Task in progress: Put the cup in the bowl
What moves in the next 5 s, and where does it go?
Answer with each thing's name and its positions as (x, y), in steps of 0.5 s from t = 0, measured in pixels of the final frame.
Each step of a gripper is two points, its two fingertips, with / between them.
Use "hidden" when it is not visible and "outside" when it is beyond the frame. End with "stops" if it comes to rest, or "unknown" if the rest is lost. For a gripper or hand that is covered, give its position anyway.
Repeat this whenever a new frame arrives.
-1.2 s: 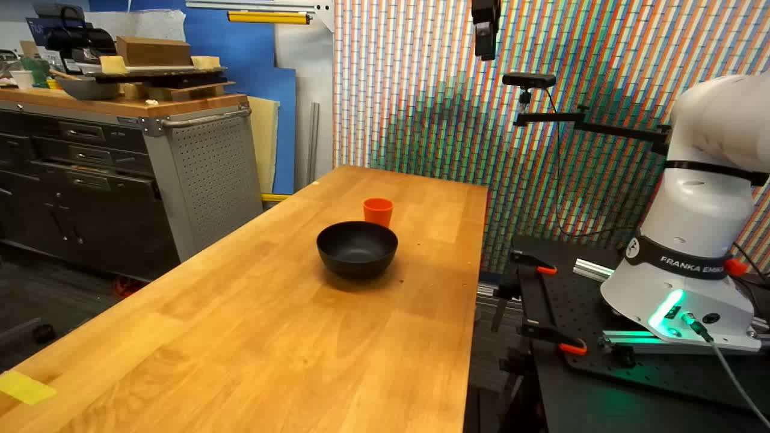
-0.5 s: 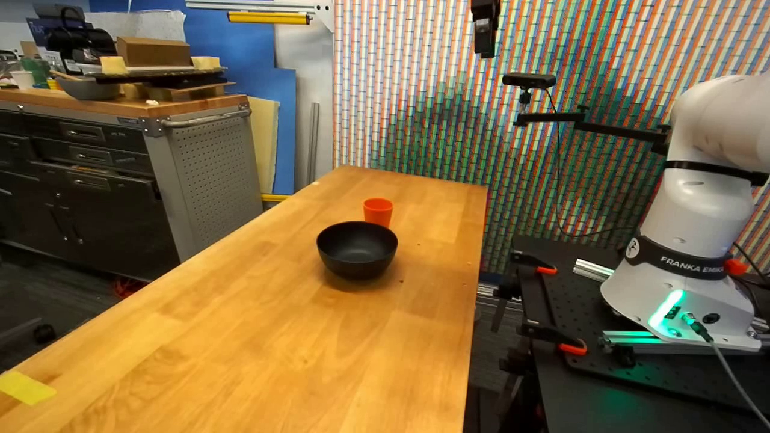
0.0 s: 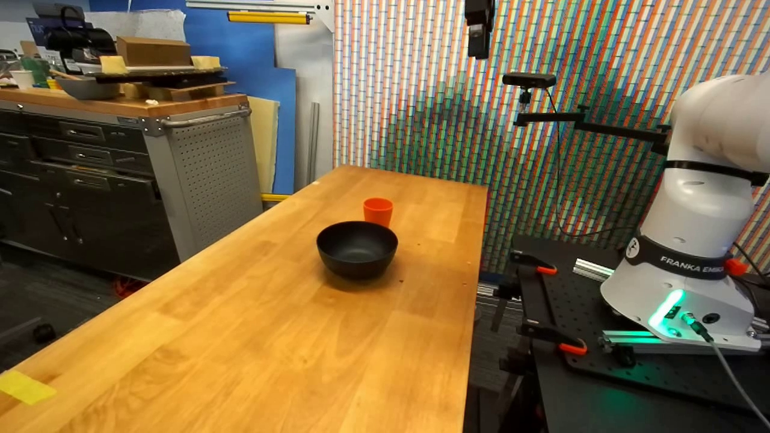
gripper: (481, 59)/(476, 57) (424, 62)/(408, 65) (391, 91)/(372, 96) (393, 121)/(373, 128) (397, 138)/(377, 147) (400, 161)/(379, 170) (404, 181)/(384, 191) (403, 196)/(385, 206) (397, 205)/(390, 209) (390, 201)/(388, 201) (394, 185)/(393, 185)

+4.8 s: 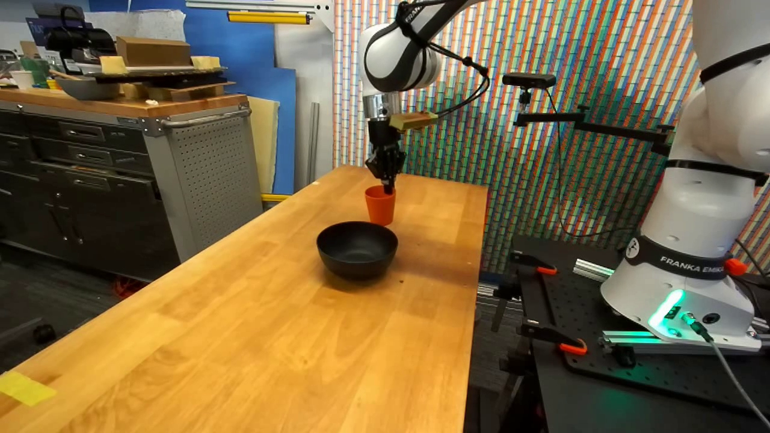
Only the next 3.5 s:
orange plastic cup: (380, 204) (386, 195) (377, 202) (372, 215) (368, 228) (366, 234) (365, 238) (365, 243)
gripper: (391, 193)/(390, 194) (398, 180)/(396, 181) (387, 186)/(386, 187) (378, 195)/(377, 196) (376, 212)/(375, 213) (372, 228)/(371, 229) (371, 219)/(362, 228) (379, 175)/(362, 188)

